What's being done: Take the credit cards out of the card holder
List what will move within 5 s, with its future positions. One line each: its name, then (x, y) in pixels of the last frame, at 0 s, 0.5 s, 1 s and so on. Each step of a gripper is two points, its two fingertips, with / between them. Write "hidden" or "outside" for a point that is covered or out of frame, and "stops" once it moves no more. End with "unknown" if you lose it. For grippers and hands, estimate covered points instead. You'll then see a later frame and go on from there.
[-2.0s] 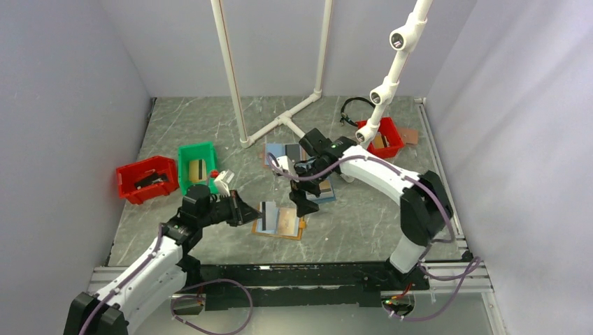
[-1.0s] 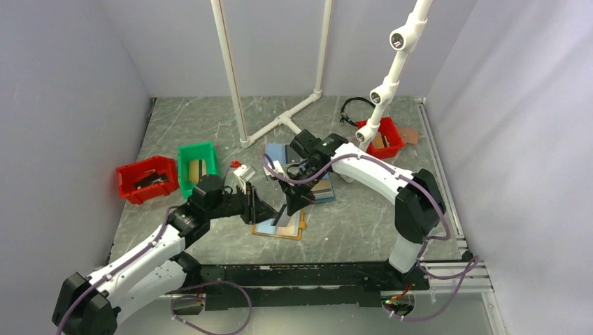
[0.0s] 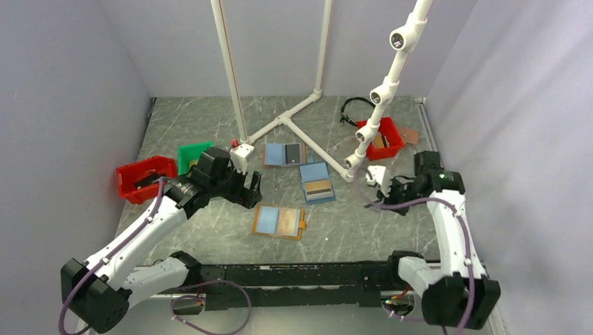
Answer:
silver card with black stripe: (372, 201) (396, 172) (405, 131) (390, 127) (380, 142) stops
robot's left gripper: (240, 187)/(261, 197) (236, 187)/(258, 197) (233, 185)/(255, 194) (231, 184)/(253, 192) (233, 185)/(254, 193) (235, 184)/(255, 188) (245, 201)/(263, 197) (258, 214)/(280, 216) (267, 214)/(291, 218) (279, 216)/(303, 221) (280, 220)/(298, 224)
robot's right gripper: (381, 207)/(381, 207) (401, 175)/(401, 175) (406, 133)/(406, 133) (387, 128)/(387, 128) (387, 133)/(397, 133) (393, 154)/(407, 151) (372, 186)/(384, 174) (344, 206)/(349, 182) stops

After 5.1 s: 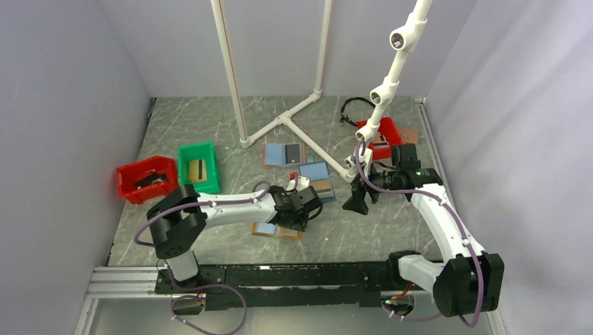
orange card holder: (279, 222) (278, 222) (276, 223) (274, 223) (274, 223) (273, 223) (272, 224) (270, 223) (269, 224) (267, 226) (265, 231)
robot's left gripper: (280, 220)/(298, 225) (282, 222)/(298, 226) (284, 221)/(294, 223) (275, 218)/(295, 223) (274, 218)/(295, 224) (278, 222)/(292, 225) (276, 223)/(289, 225) (275, 222)/(283, 221) (272, 223)/(279, 220) stops
robot's right gripper: (343, 206)/(351, 185) (343, 206)/(350, 185) (342, 207)/(350, 186) (341, 208)/(348, 187) (341, 209)/(347, 187) (341, 209)/(347, 188) (338, 212)/(344, 191) (322, 222)/(323, 200) (289, 210)/(289, 208) (279, 212)/(279, 212) (279, 213)/(279, 213)

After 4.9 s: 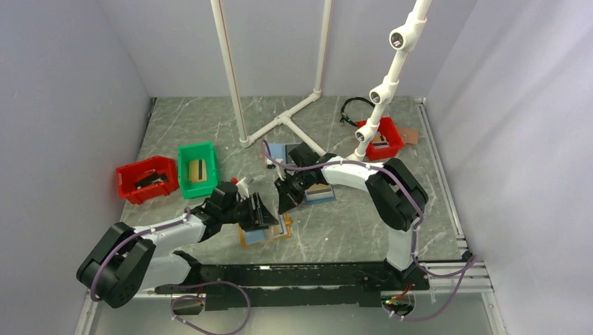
orange card holder: (265, 230) (265, 231) (267, 231) (268, 230) (268, 229) (268, 226) (264, 218) (263, 209) (266, 207) (269, 207) (249, 223)
gold card with black stripe: hidden hidden hidden (263, 228) (263, 227) (264, 224) (265, 217) (267, 208) (270, 206) stops
second silver card with black stripe: (276, 227) (276, 228) (278, 228) (278, 226) (278, 225) (279, 222) (277, 215) (276, 205) (280, 204) (284, 204) (257, 214)
robot's left gripper: (269, 225)/(278, 221) (266, 228)/(278, 222) (267, 228)/(273, 225) (262, 229)/(268, 227) (258, 230)/(260, 229) (259, 228)/(259, 228) (261, 221)/(261, 221) (263, 214)/(263, 214) (266, 211)/(266, 211) (264, 211)/(264, 211) (248, 218)/(248, 218)
robot's right gripper: (279, 213)/(279, 213) (274, 219)/(275, 218) (272, 220)/(273, 219) (273, 220)/(275, 218) (274, 220)/(275, 218) (273, 223)/(275, 221) (274, 221)/(277, 218) (276, 208)/(278, 204) stops

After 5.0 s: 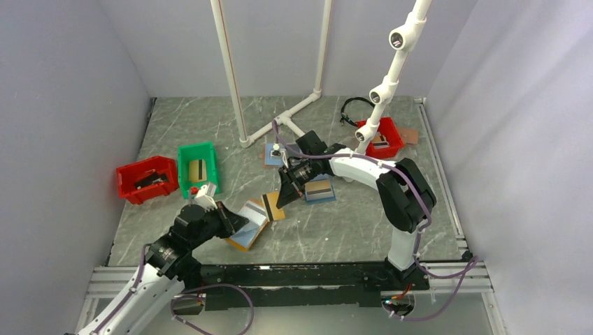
orange card holder: (246, 225) (238, 232) (230, 233) (234, 233) (257, 229) (275, 227) stops
gold card with black stripe: (273, 206) (242, 179) (208, 160) (202, 171) stops
second silver card with black stripe: (254, 215) (245, 222) (237, 224) (241, 223) (265, 220) (284, 221) (283, 223) stops
robot's left gripper: (247, 219)/(247, 219) (236, 228)/(236, 228) (224, 234)/(224, 234) (229, 231)/(229, 231) (258, 224)/(258, 224) (272, 228)/(272, 228) (263, 237)/(263, 237) (262, 233)/(262, 233) (259, 232)/(259, 232) (259, 232)/(259, 232) (246, 230)/(253, 226)
robot's right gripper: (277, 207)/(277, 207) (244, 176)/(244, 176) (206, 160)/(206, 160) (200, 164)/(209, 153) (270, 196)/(269, 178) (286, 225)/(289, 213) (281, 220)/(288, 212) (283, 222)/(291, 217) (281, 224)/(289, 221) stops

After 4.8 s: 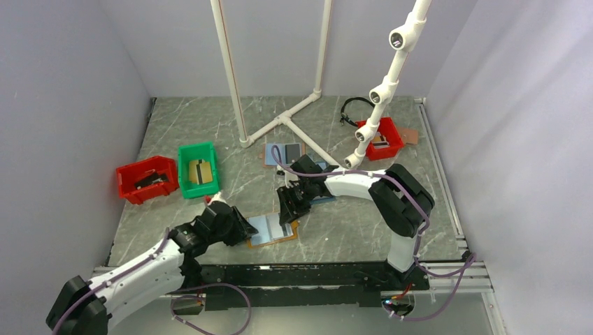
second silver card with black stripe: (282, 226) (281, 226) (279, 226) (276, 226) (273, 227) (271, 228) (270, 229) (267, 231) (264, 232) (259, 234) (253, 231)
robot's left gripper: (250, 234)/(256, 230) (256, 225)/(265, 220) (265, 225)/(273, 220) (265, 228)/(271, 223) (266, 226)/(266, 226) (261, 230)/(261, 230) (261, 232)/(264, 228) (263, 230)/(263, 230) (256, 235)/(256, 235) (250, 233)/(250, 233) (245, 231)/(245, 231)

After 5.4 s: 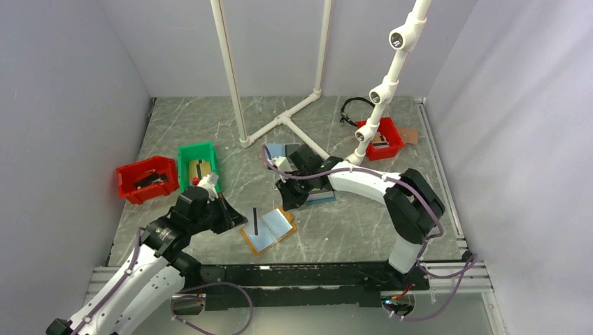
second silver card with black stripe: (252, 221) (275, 212) (282, 218) (294, 221) (323, 218) (361, 206) (389, 185) (390, 161) (390, 137) (387, 130) (382, 137)
robot's left gripper: (246, 219)/(246, 219) (268, 210)/(268, 210) (281, 216)/(281, 216) (271, 205)/(280, 213) (248, 181)/(270, 192) (237, 191)/(259, 204) (236, 188)/(258, 201) (233, 186)/(256, 199) (232, 186)/(255, 198) (232, 186)/(254, 197) (238, 186)/(259, 196)
robot's right gripper: (284, 209)/(285, 208) (291, 215)/(289, 193) (294, 218)/(290, 198) (296, 215)/(296, 215) (333, 210)/(333, 209) (372, 207)/(372, 207) (399, 183)/(399, 183) (409, 149)/(409, 149) (402, 134)/(402, 134) (390, 128)/(391, 128) (405, 137)/(416, 136)

